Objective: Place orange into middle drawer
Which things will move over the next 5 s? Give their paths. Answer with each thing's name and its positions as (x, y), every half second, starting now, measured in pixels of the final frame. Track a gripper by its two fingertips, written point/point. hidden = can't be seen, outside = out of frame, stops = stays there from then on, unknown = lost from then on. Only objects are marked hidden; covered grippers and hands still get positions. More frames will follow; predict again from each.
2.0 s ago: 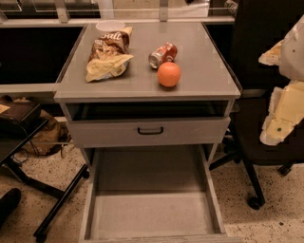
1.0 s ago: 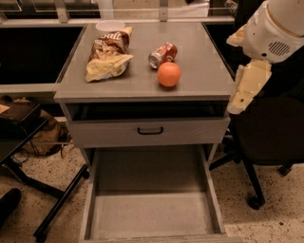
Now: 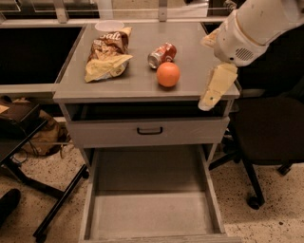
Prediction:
robot gripper: (204, 108)/(202, 42) (180, 102)/(183, 38) (174, 100)/(176, 37) (170, 98)/(174, 38) (163, 94)/(169, 41) (159, 93)/(166, 45) (161, 95)/(167, 50) (160, 97)/(166, 56) (159, 92)/(163, 62) (159, 88)/(162, 66) (160, 87)/(162, 66)

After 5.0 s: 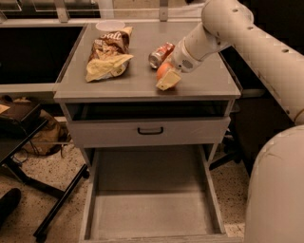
orange: (168, 75) (175, 85) (189, 100) (185, 114) (182, 129) (178, 141) (175, 150) (166, 170) (160, 185) (159, 186) (154, 187)
robot gripper: (160, 87)/(162, 66) (166, 98)/(169, 75) (178, 115)/(182, 88) (175, 128)/(179, 103) (172, 142)/(176, 118) (168, 154)/(173, 131) (165, 163)/(170, 141) (157, 182)/(162, 161) (152, 196)/(157, 177) (150, 197)/(156, 178) (145, 197)/(152, 180)

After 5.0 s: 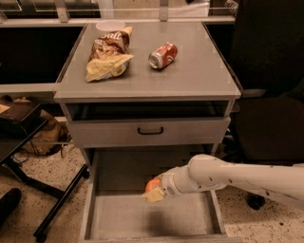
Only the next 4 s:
orange: (154, 187) (151, 189) (151, 188) (150, 191) (150, 194) (150, 196) (150, 196) (149, 197) (148, 200)
robot gripper: (145, 197)/(152, 180) (142, 198)/(150, 181) (141, 196)/(149, 180) (141, 198)/(149, 184) (141, 201)/(148, 187) (141, 203)/(148, 189) (141, 203)/(148, 189) (139, 204)/(149, 188) (135, 209)/(151, 186)

